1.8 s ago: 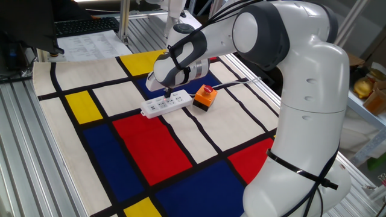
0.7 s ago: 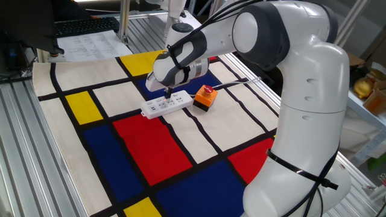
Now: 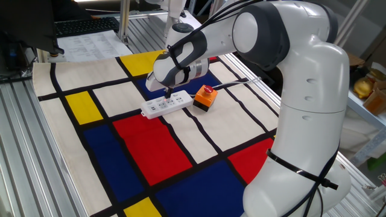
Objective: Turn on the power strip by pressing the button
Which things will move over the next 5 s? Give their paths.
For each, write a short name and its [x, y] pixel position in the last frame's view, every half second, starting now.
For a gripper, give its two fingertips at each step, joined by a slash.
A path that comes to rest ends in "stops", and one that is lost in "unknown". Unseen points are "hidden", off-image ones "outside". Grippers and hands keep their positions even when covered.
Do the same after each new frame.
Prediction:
gripper: [167, 97]/[167, 97] [167, 97]/[167, 97] [167, 98]/[167, 98] [168, 98]/[168, 98] [170, 97]/[170, 97] [173, 88]/[173, 88] [172, 85]/[172, 85] stops

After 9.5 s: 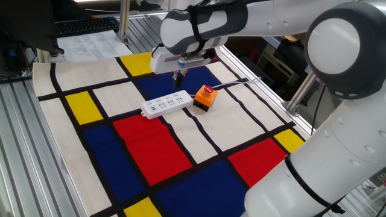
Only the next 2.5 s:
gripper: [177, 88]/[177, 88] [177, 88]/[177, 88] [181, 85]/[181, 85] [185, 80]/[185, 80] stops

